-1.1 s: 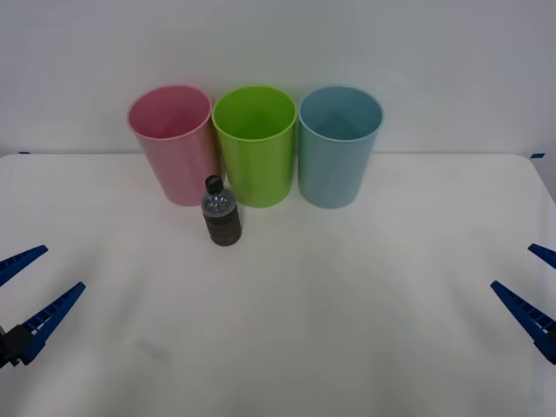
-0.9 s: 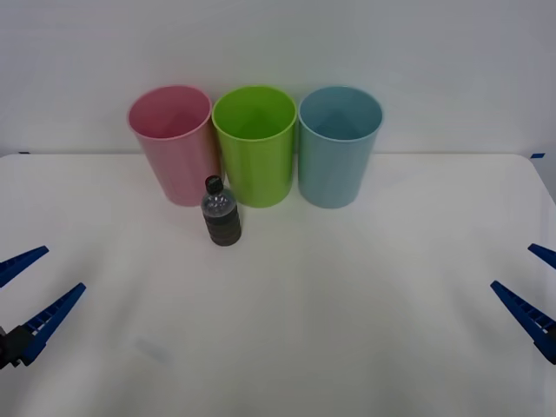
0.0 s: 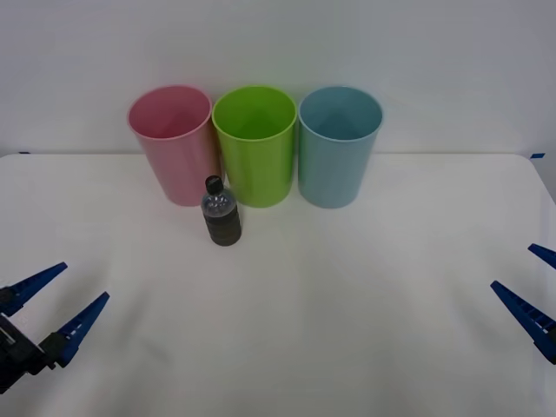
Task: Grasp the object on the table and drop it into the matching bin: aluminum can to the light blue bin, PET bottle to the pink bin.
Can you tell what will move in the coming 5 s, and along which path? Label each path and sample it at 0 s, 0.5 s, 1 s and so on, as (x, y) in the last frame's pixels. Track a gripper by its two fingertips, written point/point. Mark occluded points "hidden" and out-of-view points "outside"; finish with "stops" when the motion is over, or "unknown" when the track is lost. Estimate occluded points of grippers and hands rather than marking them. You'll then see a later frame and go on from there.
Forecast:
black-capped PET bottle: (221, 214) (221, 214) (221, 214) (221, 214) (221, 214) (221, 214) (221, 214) (218, 213) (213, 214) (192, 220) (154, 196)
robot's left gripper: (103, 296)/(64, 269) (151, 278)/(111, 254) (184, 264)/(143, 242) (209, 244)/(166, 226) (224, 226)/(183, 209) (237, 219)/(198, 202) (245, 215)/(206, 198) (236, 211)/(215, 202) (229, 209)/(220, 205) (206, 216)/(197, 212) (173, 197)/(163, 193)

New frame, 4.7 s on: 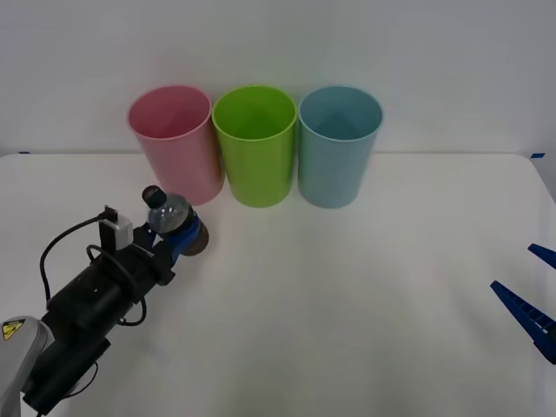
black-capped PET bottle: (177, 223) (135, 169) (103, 85) (120, 60) (132, 46) (150, 90) (176, 146) (185, 155) stops
robot's left gripper: (192, 217)/(183, 212) (154, 161)/(143, 159) (125, 79)/(115, 79) (136, 45)/(125, 45) (146, 43)/(135, 42) (162, 47)/(130, 44) (177, 52)/(128, 48) (167, 79)/(123, 75) (136, 128)/(92, 119) (113, 198)/(70, 175) (85, 253)/(44, 217)

